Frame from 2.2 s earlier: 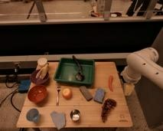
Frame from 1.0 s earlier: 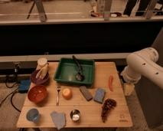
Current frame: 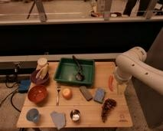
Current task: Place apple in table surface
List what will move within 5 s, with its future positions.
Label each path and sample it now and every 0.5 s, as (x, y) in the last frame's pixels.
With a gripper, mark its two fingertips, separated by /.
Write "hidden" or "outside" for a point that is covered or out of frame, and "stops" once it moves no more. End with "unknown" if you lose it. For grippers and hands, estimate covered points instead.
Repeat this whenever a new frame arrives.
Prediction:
robot's right gripper: (118, 94)/(112, 75) (112, 92)/(105, 74) (108, 92)/(99, 74) (104, 91)/(94, 75) (99, 91)/(87, 75) (95, 91)/(82, 76) (88, 90)/(74, 77) (83, 89)/(69, 78) (80, 89)/(65, 79) (78, 90)/(62, 82) (77, 93)/(61, 85)

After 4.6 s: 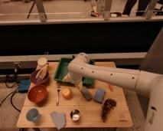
orange-red apple: (67, 94) (67, 94) (67, 94) (67, 94) (67, 94) (69, 95) (70, 93) (72, 92) (74, 94) (74, 96) (74, 96)
robot's right gripper: (78, 90)/(62, 82) (76, 94)/(60, 86) (75, 96)/(60, 89) (75, 98)/(59, 91) (74, 99)/(59, 93) (72, 99)/(61, 94) (72, 97)/(63, 93) (76, 96)/(61, 90) (77, 96)/(61, 89) (78, 98)/(62, 91) (79, 99)/(63, 92)

